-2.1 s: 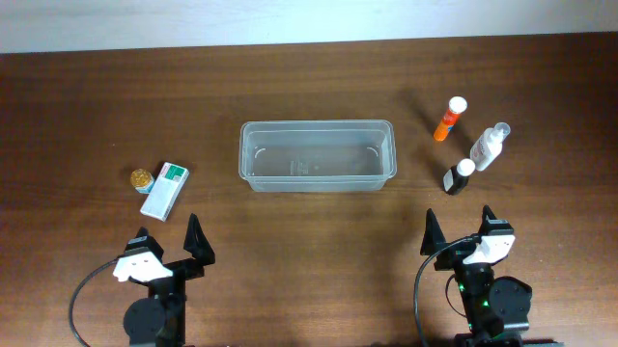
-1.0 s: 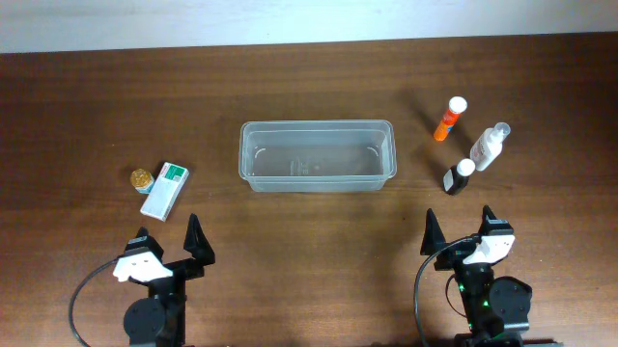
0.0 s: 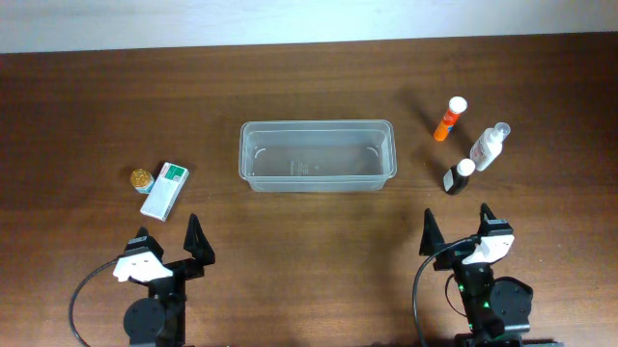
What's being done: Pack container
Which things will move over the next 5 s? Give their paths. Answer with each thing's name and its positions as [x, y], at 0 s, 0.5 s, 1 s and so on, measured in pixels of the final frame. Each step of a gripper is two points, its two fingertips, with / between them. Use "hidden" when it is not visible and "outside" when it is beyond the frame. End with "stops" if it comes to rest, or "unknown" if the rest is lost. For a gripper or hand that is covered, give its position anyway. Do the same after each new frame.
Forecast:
white spray bottle with clear cap: [489, 147] [489, 147] [489, 147] [489, 147] [489, 147] [489, 147] [489, 147] [489, 147] [491, 149] [508, 134] [507, 96]
robot's right gripper: [428, 210]/[476, 207] [437, 175]/[488, 173] [506, 117]/[562, 133] [493, 138]/[542, 146] [481, 135]/[524, 141] [478, 138]/[513, 140] [480, 138]/[505, 139] [480, 137]/[503, 138] [484, 142]/[493, 143] [500, 124]/[510, 125] [522, 81]/[533, 83]

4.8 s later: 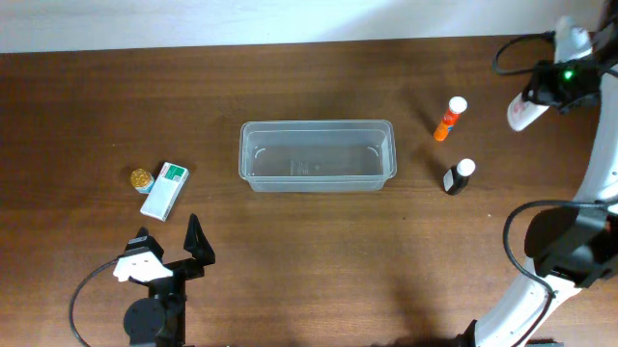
white spray bottle with clear cap: [532, 106] [469, 82] [393, 104] [384, 123] [375, 143] stops
robot's right gripper: [525, 93]/[537, 94] [453, 70]/[464, 70] [381, 99]/[393, 98] [371, 128]/[381, 127] [366, 136]/[376, 136] [365, 140]/[374, 140] [362, 140]/[379, 139] [364, 120]/[382, 120] [391, 107]/[423, 105] [441, 111]/[476, 113] [458, 150]/[490, 155]

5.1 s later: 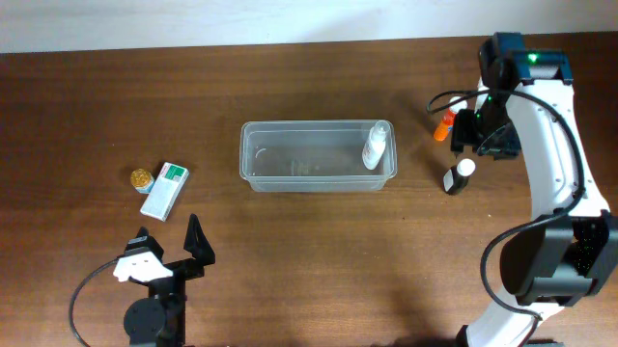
small dark bottle with white cap: [459, 177] [459, 177] [459, 177] [461, 163] [463, 148] [403, 148] [377, 156] [372, 162] [371, 165] stops
robot's right gripper: [457, 152]/[488, 157] [449, 169]/[481, 176] [452, 173]/[466, 175] [455, 175]/[463, 177] [466, 142]/[474, 144] [394, 144]/[402, 143] [367, 151]/[375, 150] [366, 156]/[373, 156] [366, 161]/[374, 161] stops

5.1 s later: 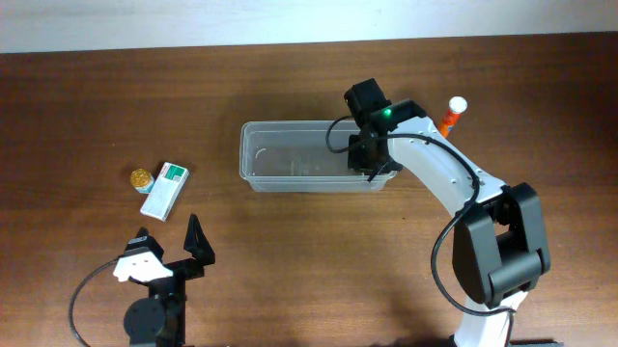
orange tube with white cap: [450, 119] [450, 119] [450, 119] [450, 119] [450, 119] [450, 119] [450, 119] [450, 119] [449, 117] [449, 107] [425, 94]
robot's right gripper: [363, 163]/[375, 164] [356, 164]/[384, 166] [355, 127]/[387, 129] [421, 86]/[458, 94] [455, 77]/[493, 83] [440, 97]/[475, 101] [436, 106]/[464, 109] [442, 106]/[457, 108] [446, 110]/[453, 111] [444, 103]/[451, 104] [430, 74]/[438, 74]

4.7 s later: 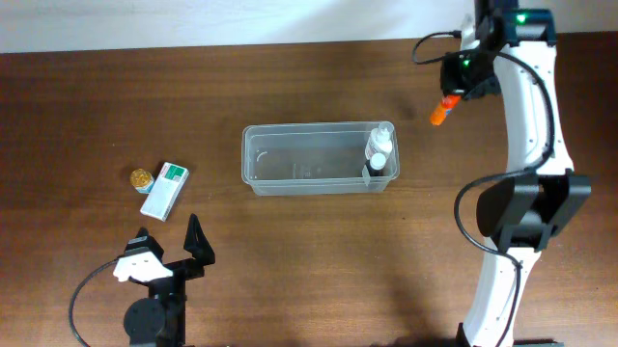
orange tube with white cap: [449, 103] [410, 89] [383, 107] [364, 130] [363, 131] [363, 133] [362, 135] stops
robot's right gripper: [446, 89]/[452, 90] [406, 73]/[413, 72] [368, 101]/[375, 99] [355, 121]/[362, 119] [354, 127]/[360, 125] [354, 127]/[361, 125] [354, 129]/[361, 127] [354, 129]/[361, 127] [355, 135]/[361, 133] [351, 137]/[365, 133] [353, 137]/[372, 132]

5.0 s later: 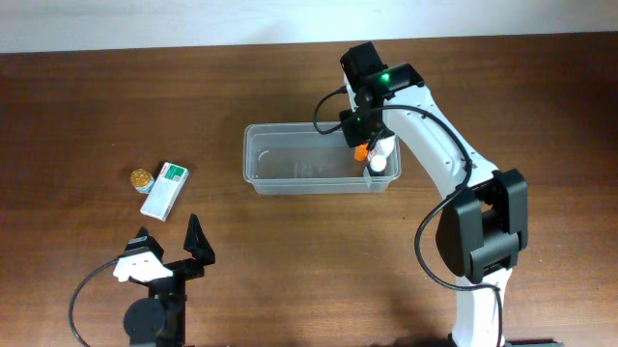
robot's left gripper: [145, 228]/[193, 216] [145, 228]/[193, 216] [145, 228]/[193, 216] [145, 228]/[193, 216] [145, 228]/[193, 216] [141, 226]/[192, 215] [92, 193]/[152, 175] [98, 162]/[152, 146] [95, 176]/[142, 155] [107, 187]/[150, 167] [117, 189]/[151, 173]
robot's right gripper: [353, 137]/[372, 132] [352, 118]/[373, 113] [368, 81]/[419, 74] [462, 74]/[517, 85] [488, 74]/[542, 89] stops

